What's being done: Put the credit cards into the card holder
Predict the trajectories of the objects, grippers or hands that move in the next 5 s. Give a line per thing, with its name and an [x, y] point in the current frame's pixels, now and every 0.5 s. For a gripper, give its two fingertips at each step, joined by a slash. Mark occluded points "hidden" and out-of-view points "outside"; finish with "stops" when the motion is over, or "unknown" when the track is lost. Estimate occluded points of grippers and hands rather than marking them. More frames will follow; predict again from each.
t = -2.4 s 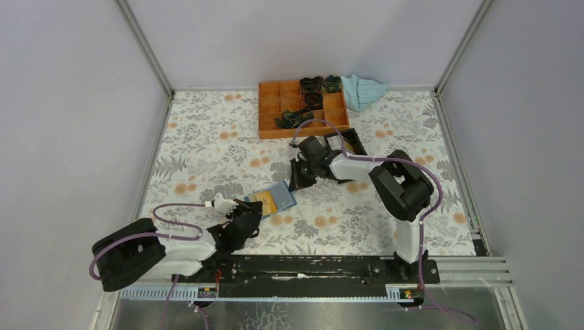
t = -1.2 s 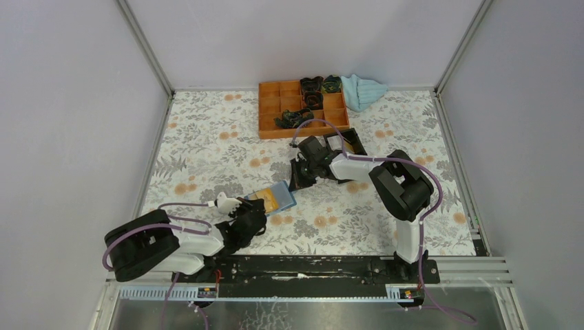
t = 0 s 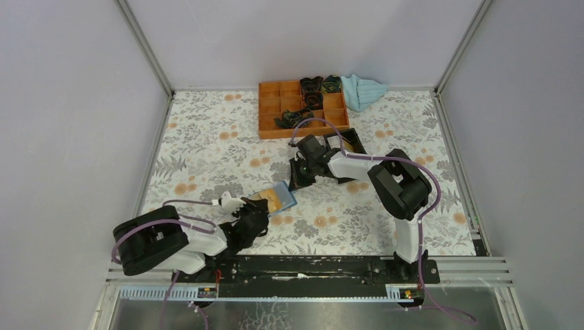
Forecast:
yellow credit card: [270, 201] [276, 200] [278, 199] [281, 196] stops
robot's left gripper: [266, 201]/[266, 201] [270, 201]/[272, 199] [270, 202]/[276, 197] [272, 201]/[279, 196] [274, 200]/[281, 196] [274, 203]/[284, 198] [271, 205]/[274, 204] [274, 204]/[275, 203] [276, 202]/[277, 202] [274, 201]/[277, 200] [261, 204]/[274, 198]

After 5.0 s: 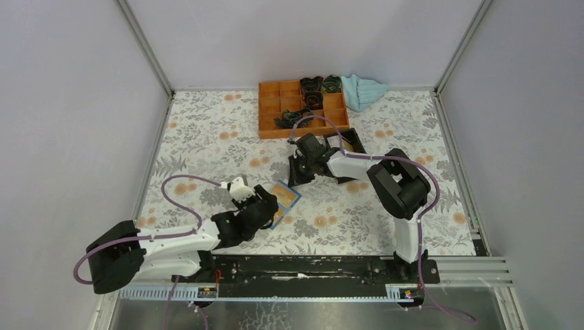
robot's left gripper: [262, 203]/[275, 196] [259, 219]/[273, 212] [266, 225]/[281, 218] [261, 222]/[276, 212] [253, 220]/[270, 209] [259, 216]/[277, 205] [261, 210]/[278, 199] [264, 204]/[282, 194] [270, 195]/[288, 185] [264, 201]/[282, 191] [264, 202]/[283, 193]

